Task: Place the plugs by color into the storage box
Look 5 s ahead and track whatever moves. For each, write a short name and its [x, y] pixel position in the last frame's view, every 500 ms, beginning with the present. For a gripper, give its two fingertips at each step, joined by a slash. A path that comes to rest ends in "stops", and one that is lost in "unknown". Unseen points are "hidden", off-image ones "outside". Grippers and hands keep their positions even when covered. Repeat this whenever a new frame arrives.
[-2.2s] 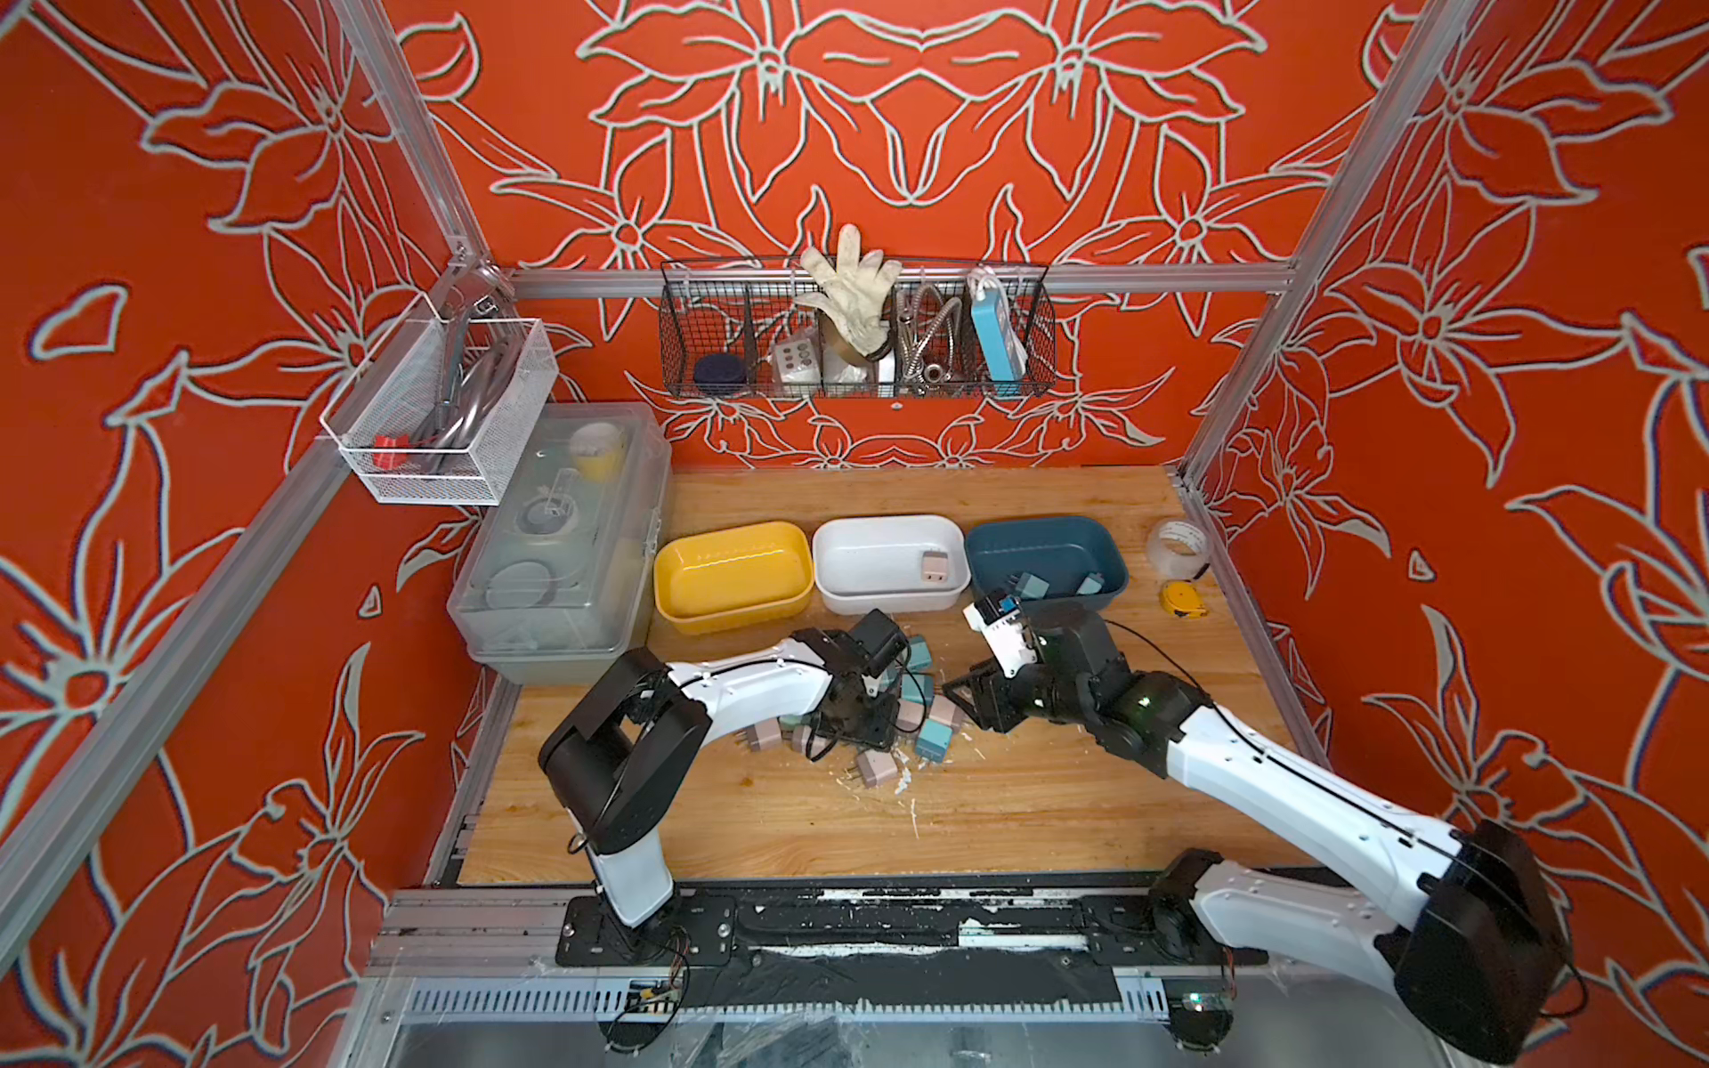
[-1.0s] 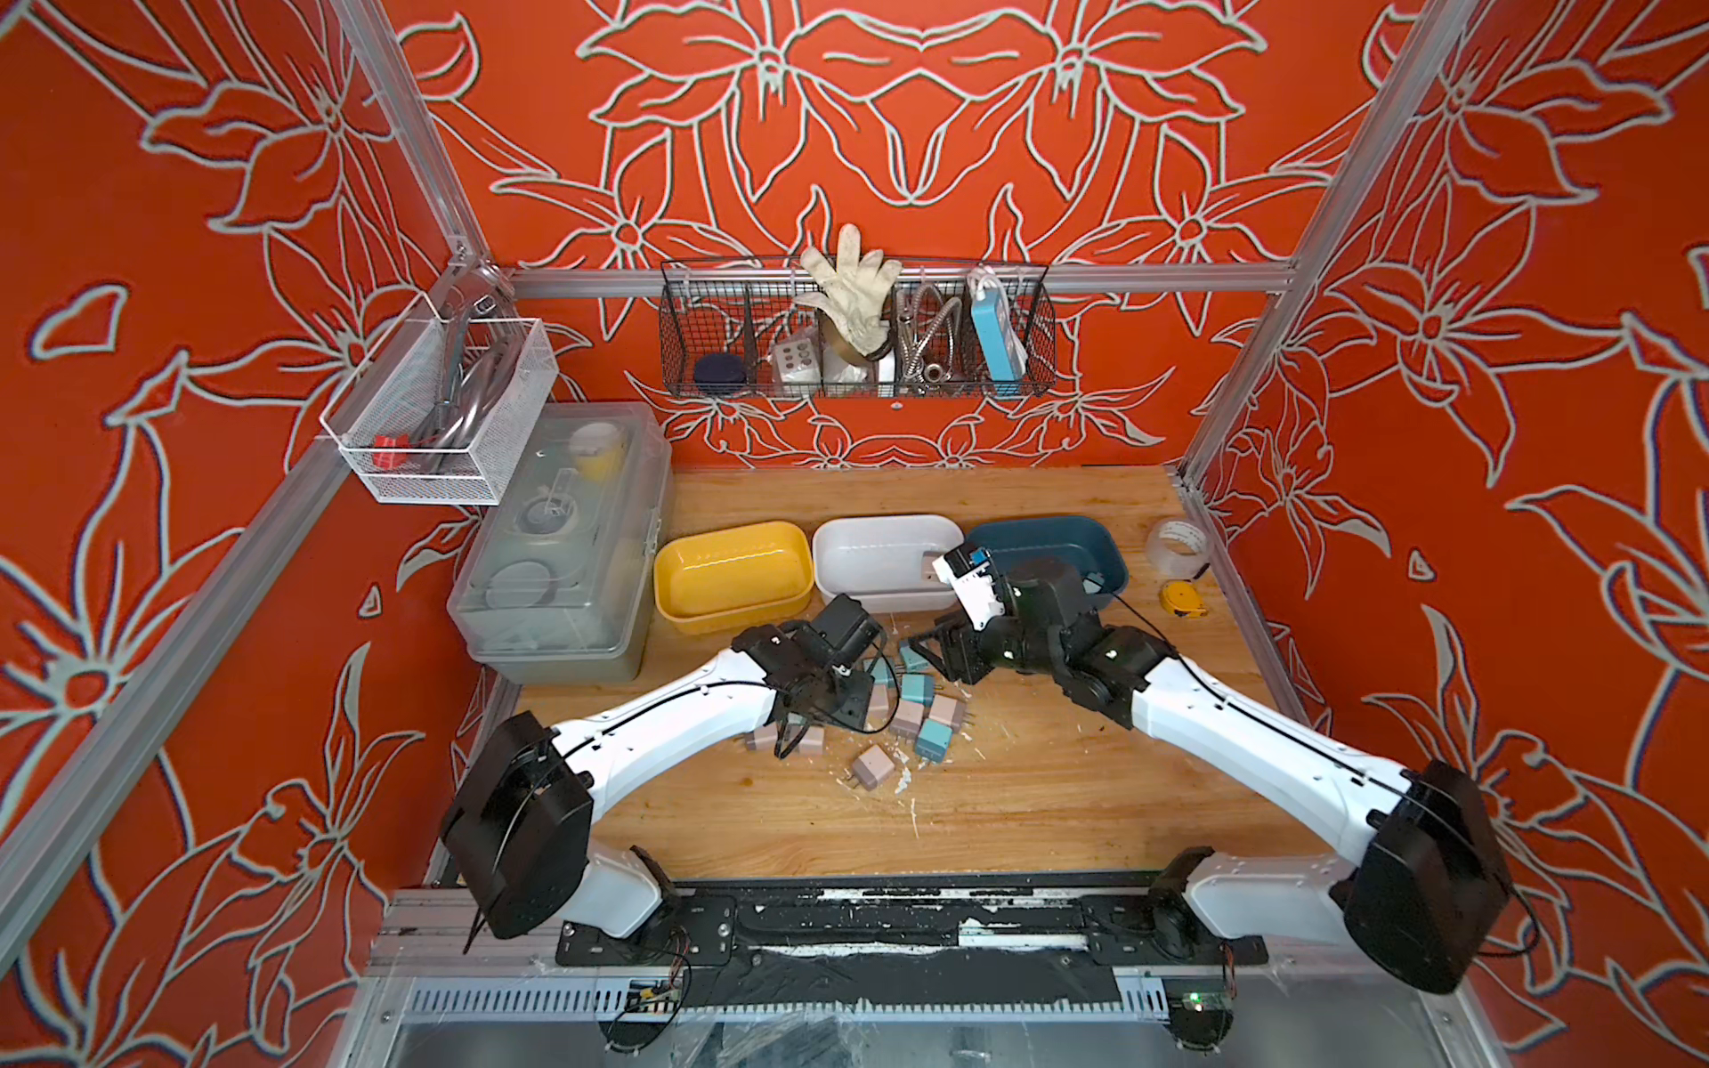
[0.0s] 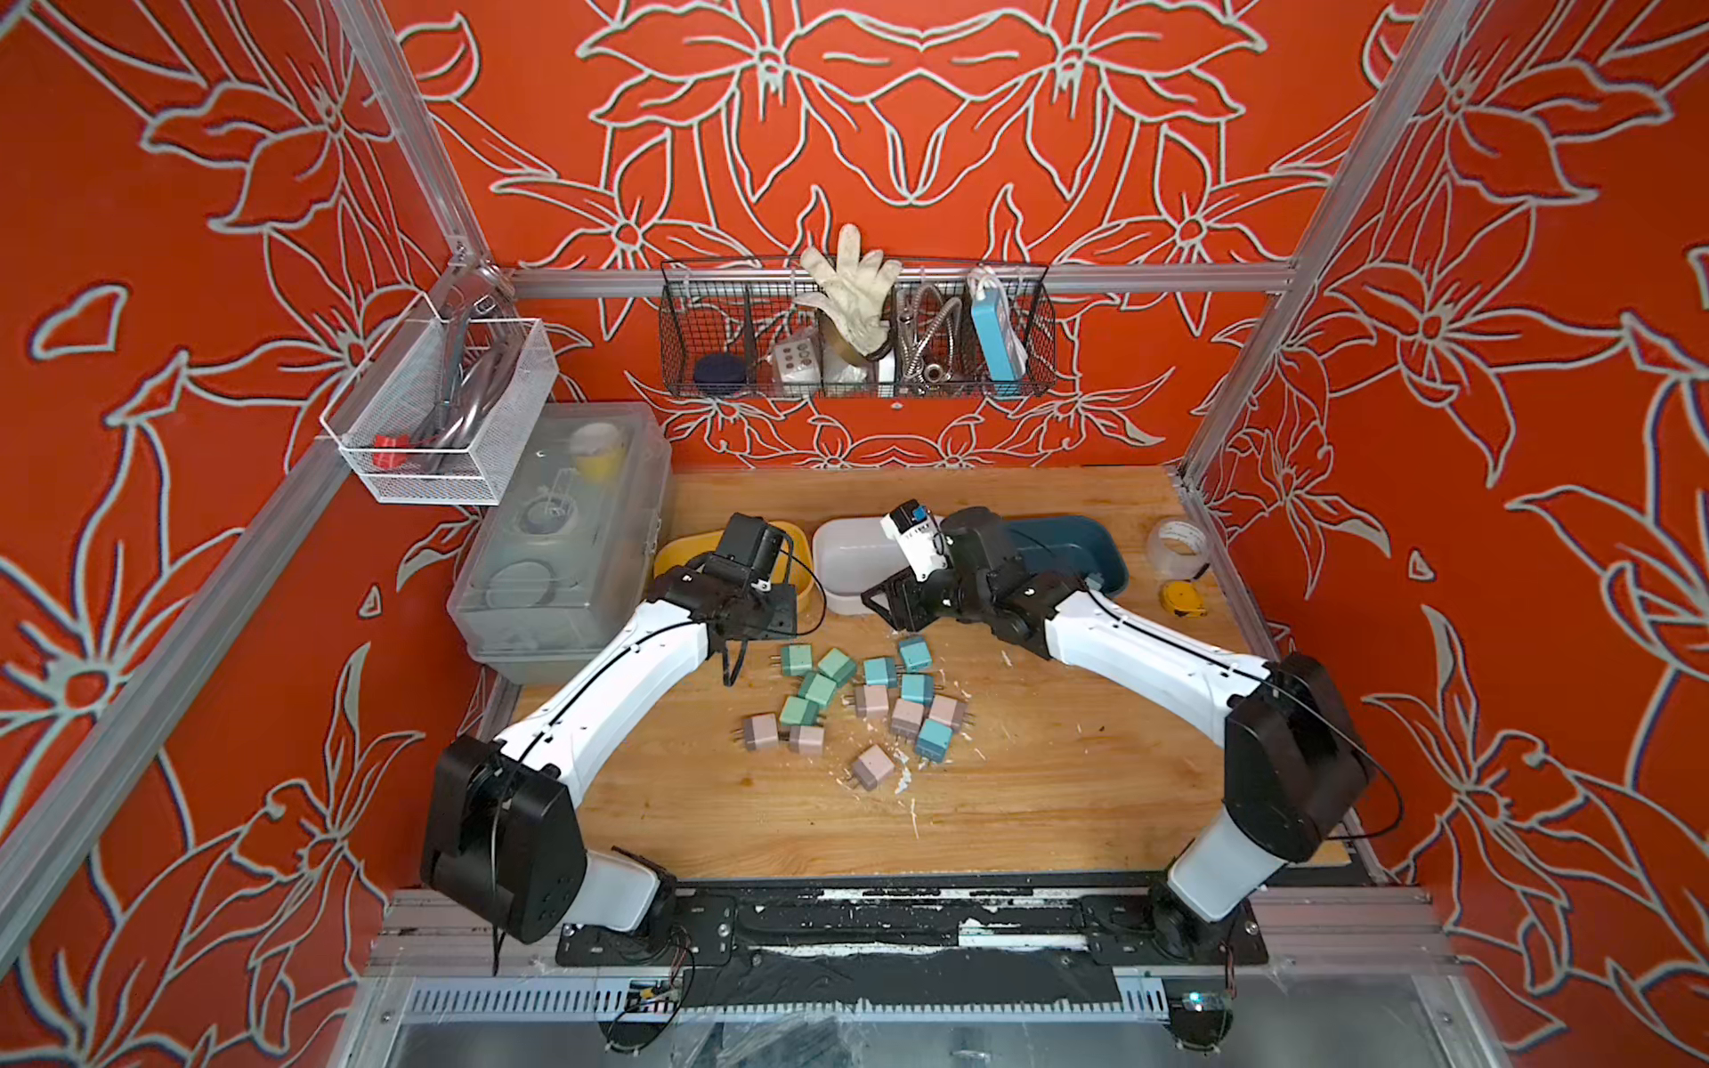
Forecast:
robot's left gripper: [750, 614]/[789, 612] [710, 610]/[747, 600] [721, 574]/[754, 564] [741, 553]/[772, 544] [743, 558]/[778, 548] [744, 559]/[778, 548] [745, 559]/[777, 549] [740, 544]/[771, 534] [781, 564]/[815, 560] [783, 638]/[815, 638] [780, 688]/[810, 692]
robot's right gripper: [863, 598]/[888, 584] [863, 601]/[889, 588] [863, 611]/[888, 598] [860, 625]/[884, 613] [856, 631]/[880, 621] [855, 629]/[878, 618] [855, 626]/[878, 616] [863, 636]/[886, 625] [913, 648]/[941, 631] [949, 655]/[984, 635] [929, 679]/[957, 664]

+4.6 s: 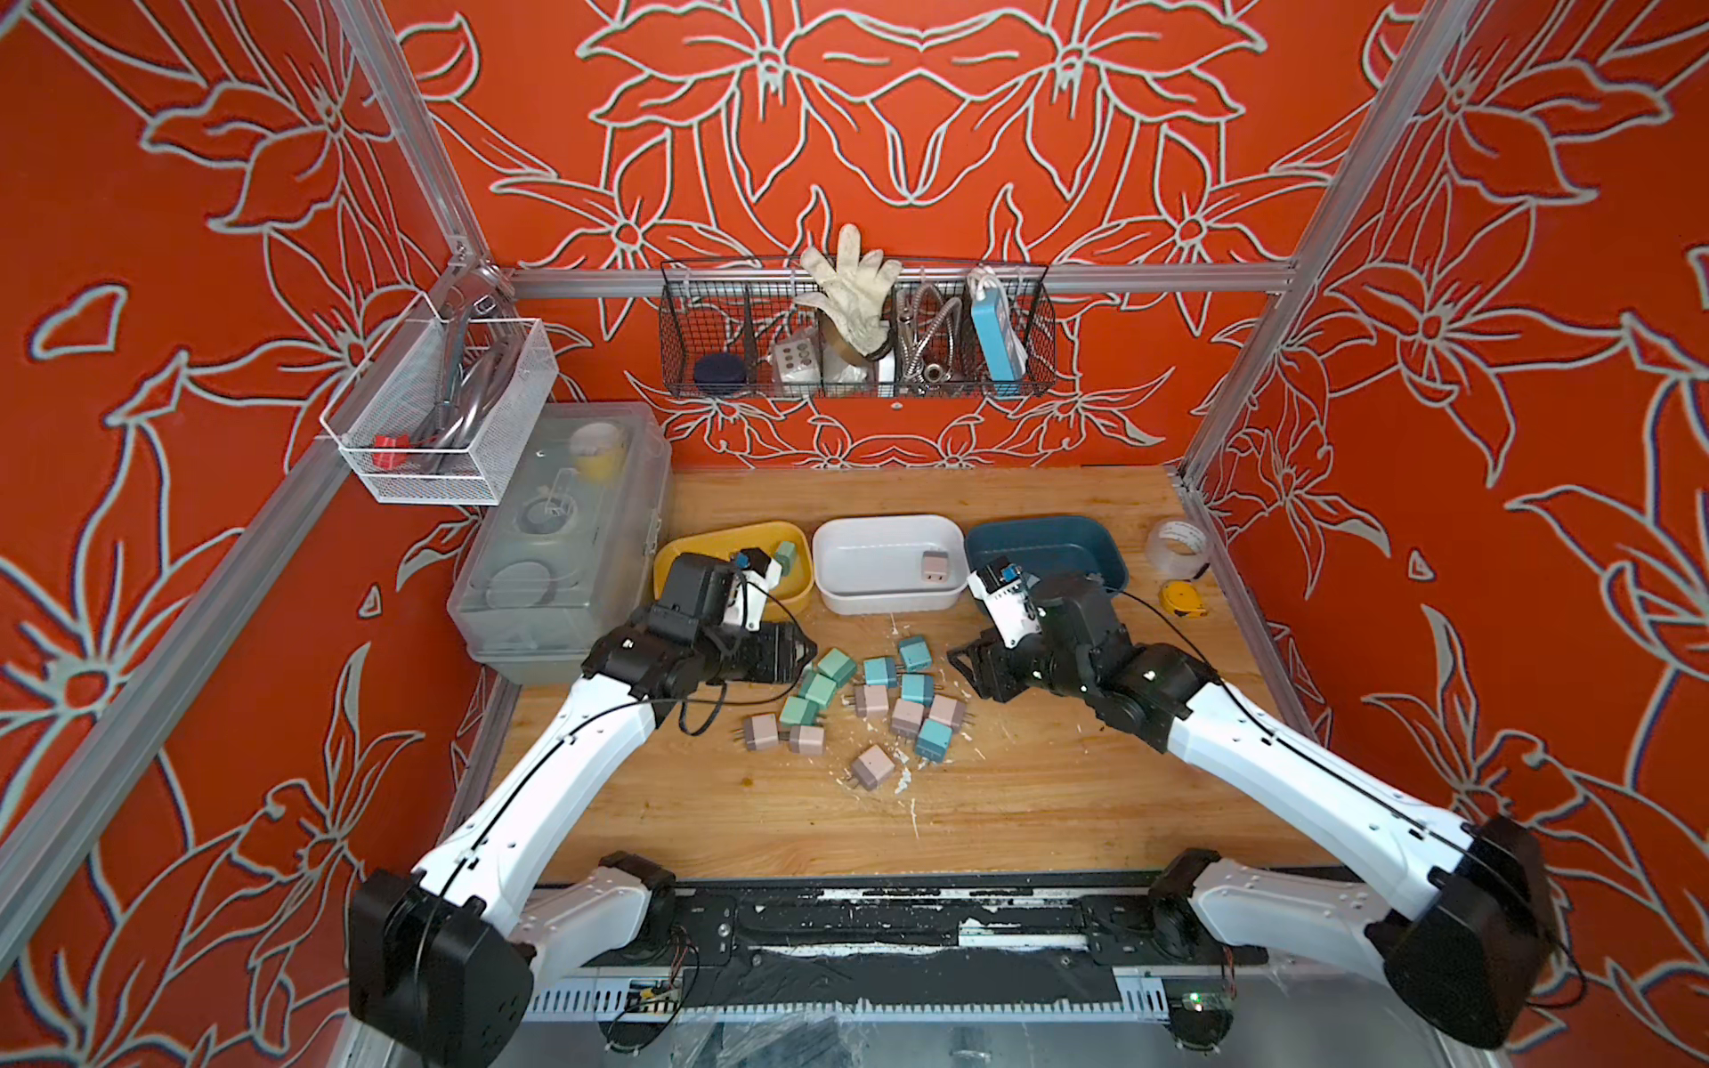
robot's left gripper: [784, 649]/[815, 650] [779, 689]/[809, 693] [779, 688]/[809, 693] [775, 698]/[805, 706] [775, 704]/[805, 710] [775, 705]/[805, 711] [775, 705]/[805, 711] [775, 705]/[805, 711] [773, 688]/[804, 695] [786, 656]/[816, 660] [801, 620]/[831, 624]
robot's right gripper: [949, 656]/[982, 637] [925, 686]/[953, 670] [898, 721]/[927, 701] [894, 728]/[923, 706] [880, 734]/[910, 710] [874, 736]/[904, 710] [875, 737]/[903, 713] [878, 730]/[902, 710] [877, 682]/[899, 662] [901, 616]/[926, 600] [889, 583]/[914, 570]

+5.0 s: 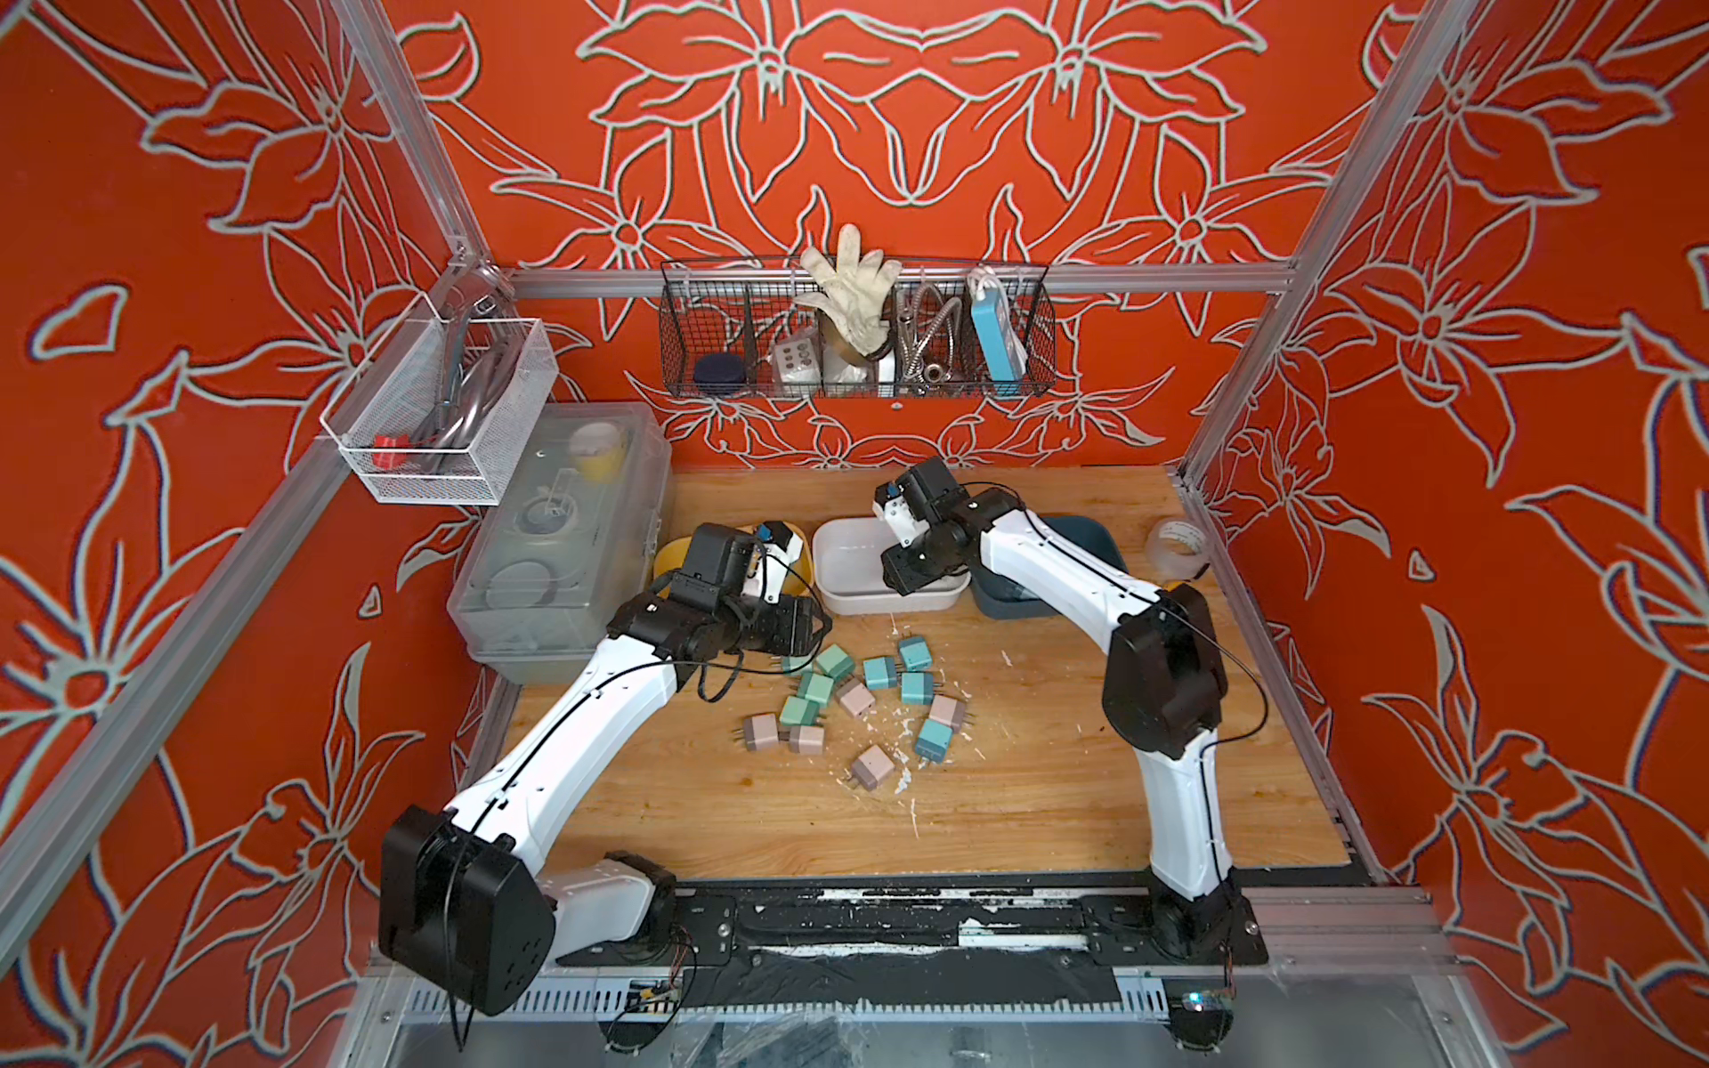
robot's left gripper: [800, 621]/[830, 625] [792, 623]/[823, 629] [790, 623]/[821, 631] [784, 627]/[816, 635] [785, 633]/[816, 642] [783, 713]/[813, 725] [787, 728]/[817, 741] stops
robot's right gripper: [888, 580]/[913, 568] [887, 569]/[911, 557] [890, 570]/[923, 554] [899, 557]/[934, 543] [908, 587]/[940, 573] [940, 648]/[971, 631] [953, 706]/[983, 687] [934, 723]/[962, 703] stops

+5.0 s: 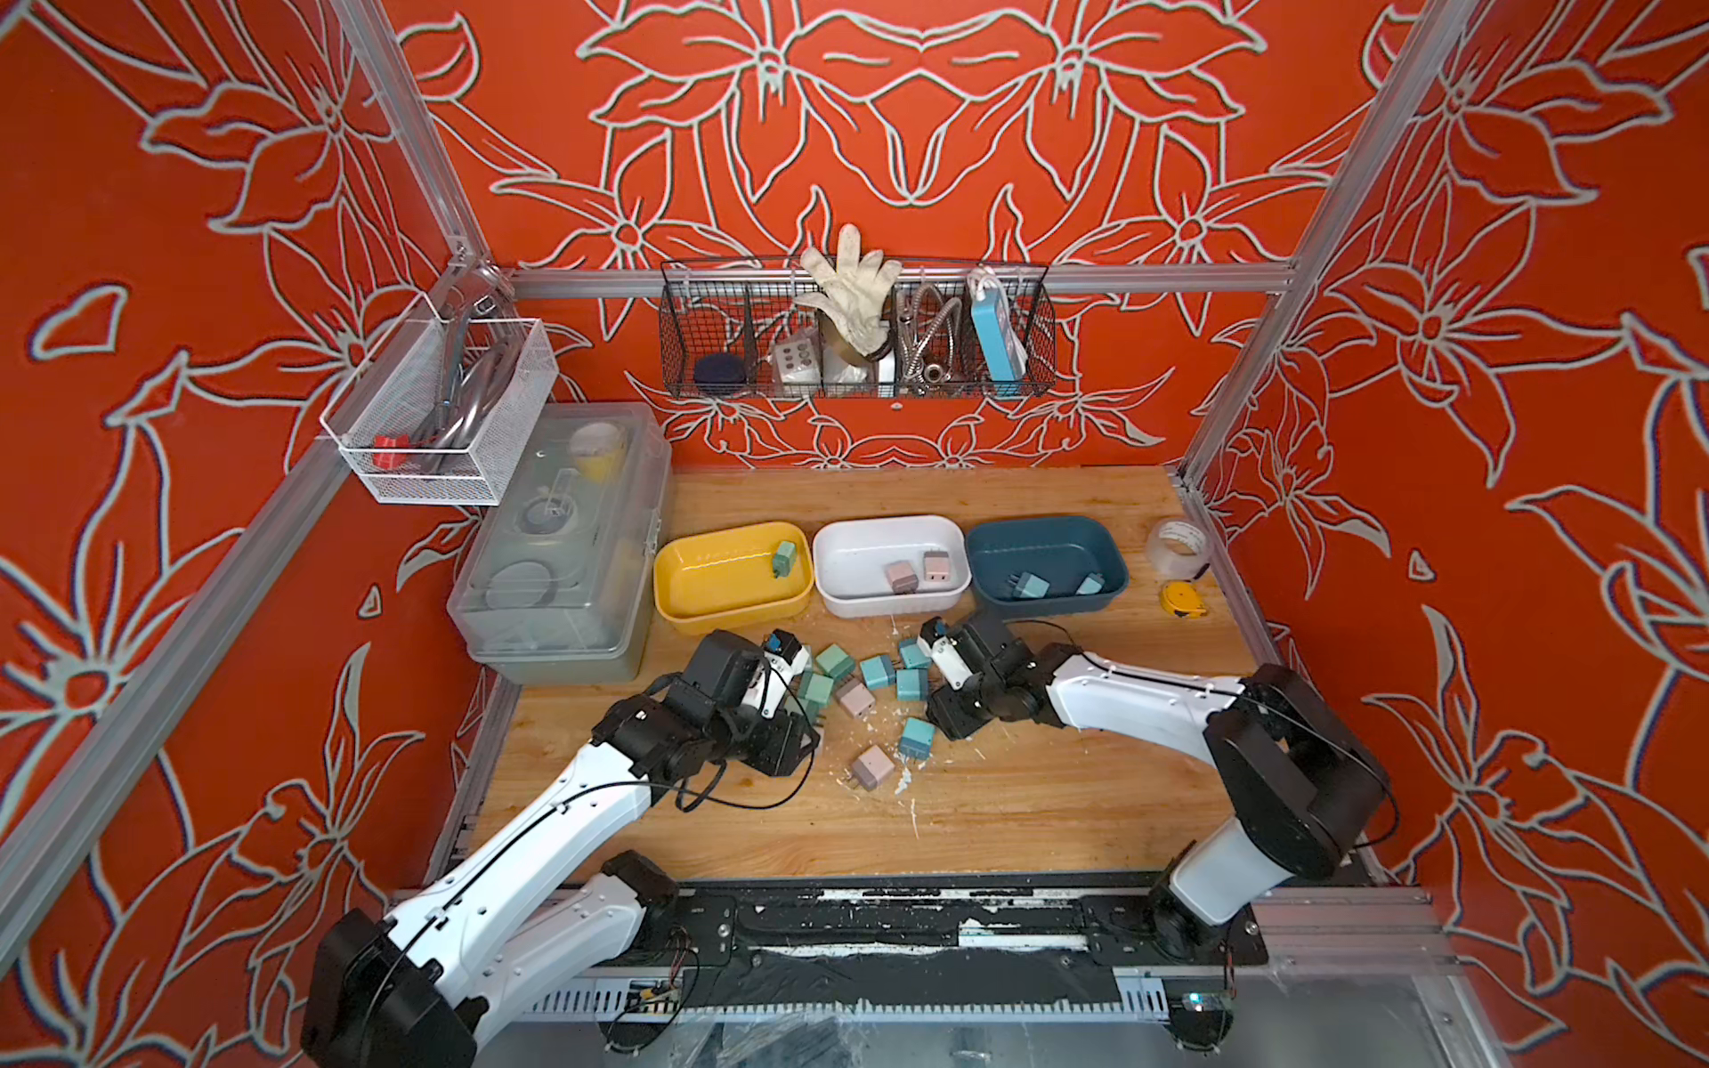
robot's left gripper: [788, 728]/[817, 741] [788, 728]/[817, 741] [788, 728]/[817, 741] [793, 712]/[822, 726] [795, 684]/[826, 700] [802, 678]/[832, 695] [803, 678]/[834, 695] [808, 635]/[844, 650] [810, 611]/[846, 622] stops
robot's right gripper: [932, 715]/[960, 696] [938, 717]/[962, 701] [945, 717]/[969, 701] [947, 696]/[972, 680] [931, 648]/[956, 631] [910, 625]/[935, 607] [893, 596]/[917, 578] [883, 573]/[906, 557] [868, 575]/[891, 561] stops

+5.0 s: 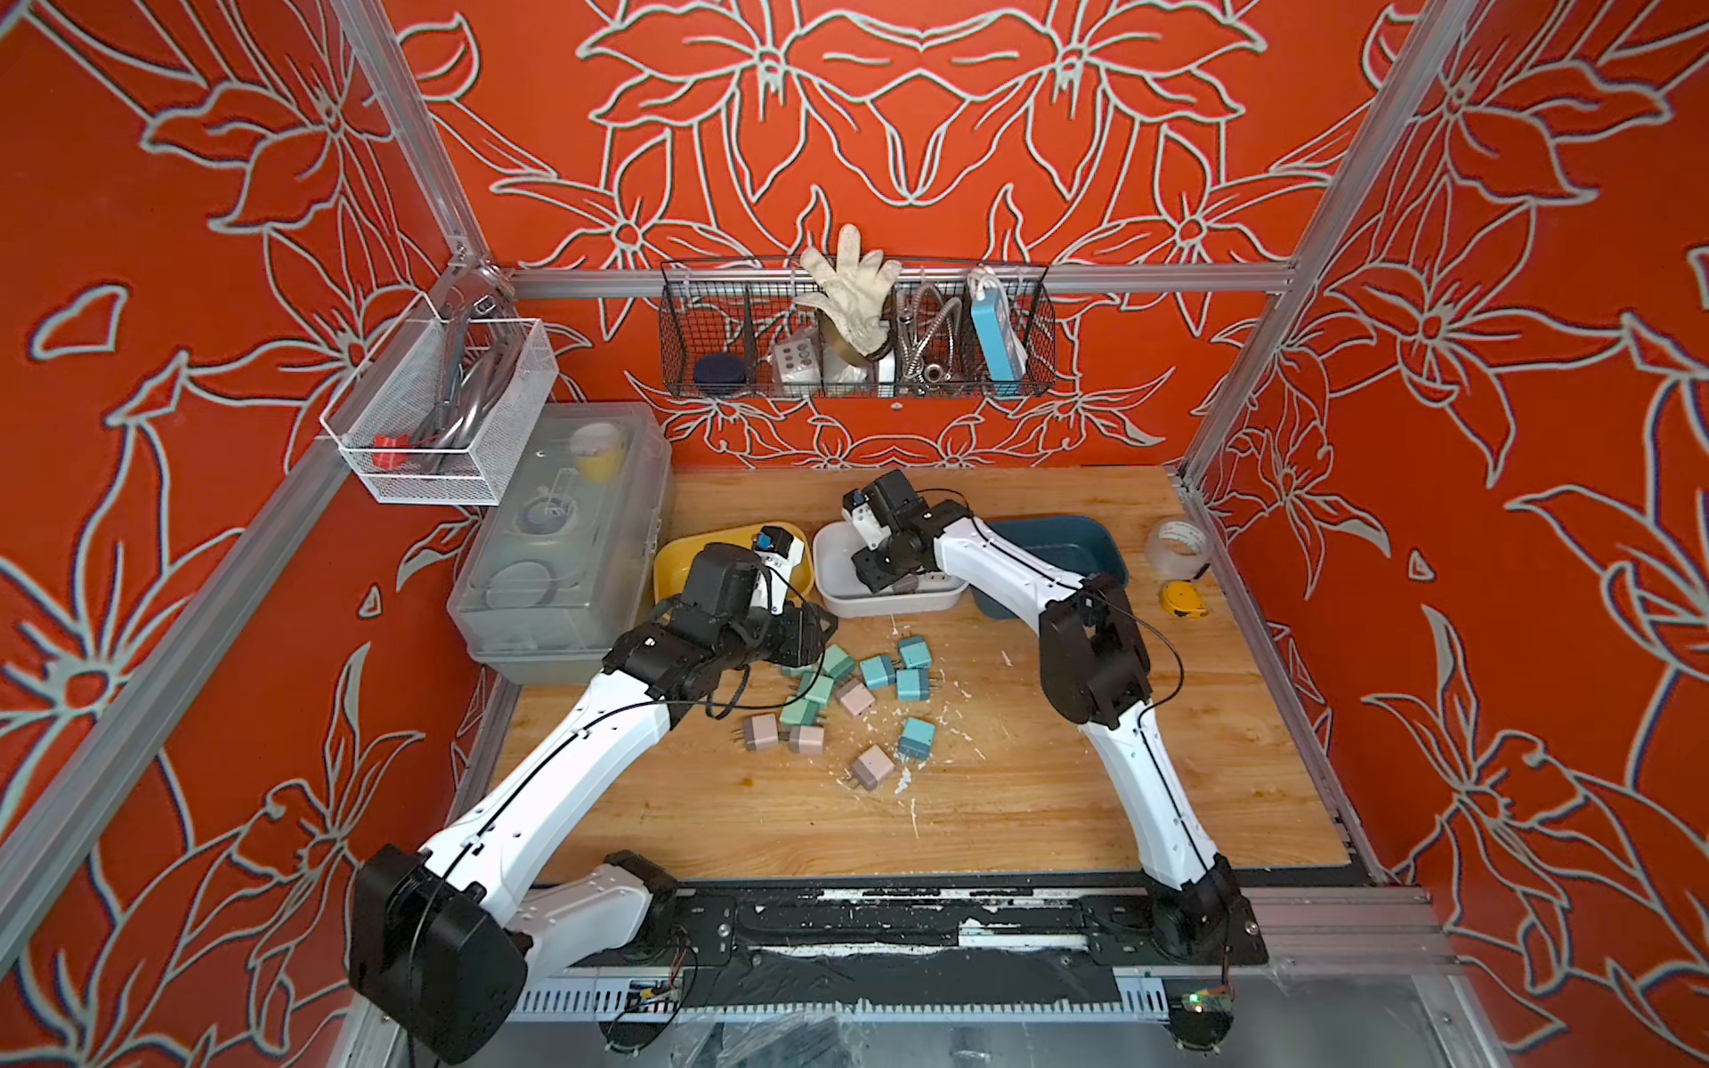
robot's left gripper: [801, 617]/[836, 623] [801, 617]/[836, 623] [801, 620]/[835, 626] [806, 629]/[838, 634] [847, 722]/[880, 739] [843, 739]/[875, 753] [884, 737]/[922, 758] [893, 731]/[930, 754] [897, 745]/[928, 765] [909, 742]/[931, 756] [933, 704]/[955, 720]
robot's right gripper: [860, 576]/[884, 562] [857, 578]/[883, 562] [864, 564]/[888, 550] [907, 589]/[929, 577] [956, 700]/[981, 687] [963, 710]/[993, 694] [981, 706]/[1018, 688] [999, 701]/[1051, 681] [999, 700]/[1052, 680] [1010, 683]/[1066, 665] [1049, 596]/[1115, 591]

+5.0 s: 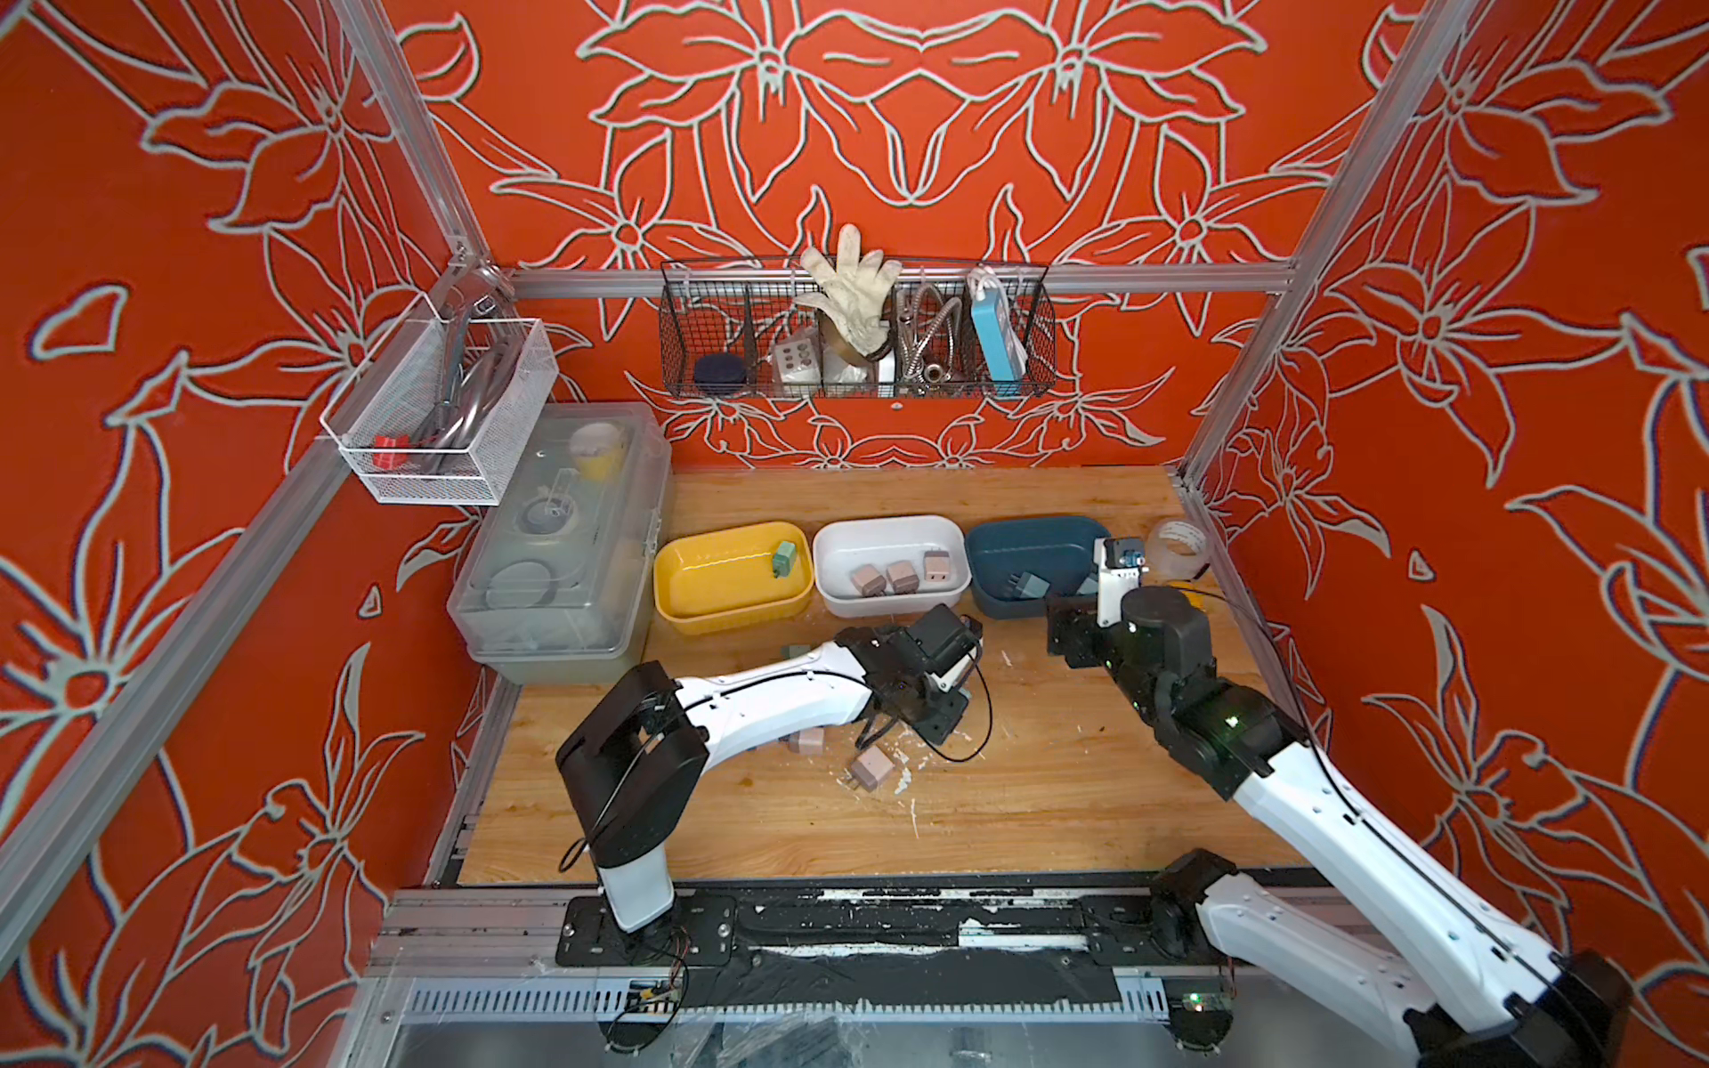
robot's left gripper: [933, 704]/[955, 719] [964, 620]/[987, 635] [993, 566]/[1013, 579] [996, 562]/[1017, 575] [996, 556]/[1028, 574] [980, 545]/[1014, 559] [925, 594]/[961, 605] [843, 642]/[882, 657] [785, 708]/[823, 727] [766, 712]/[806, 731] [752, 701]/[792, 717]
robot's right gripper: [1049, 596]/[1115, 590] [1064, 581]/[1124, 584] [1068, 575]/[1124, 583] [1062, 586]/[1115, 593] [1057, 581]/[1112, 587] [1039, 582]/[1085, 586] [1007, 609]/[1049, 611] [965, 638]/[1006, 633] [934, 673]/[974, 664] [906, 696]/[944, 678] [891, 724]/[927, 696]

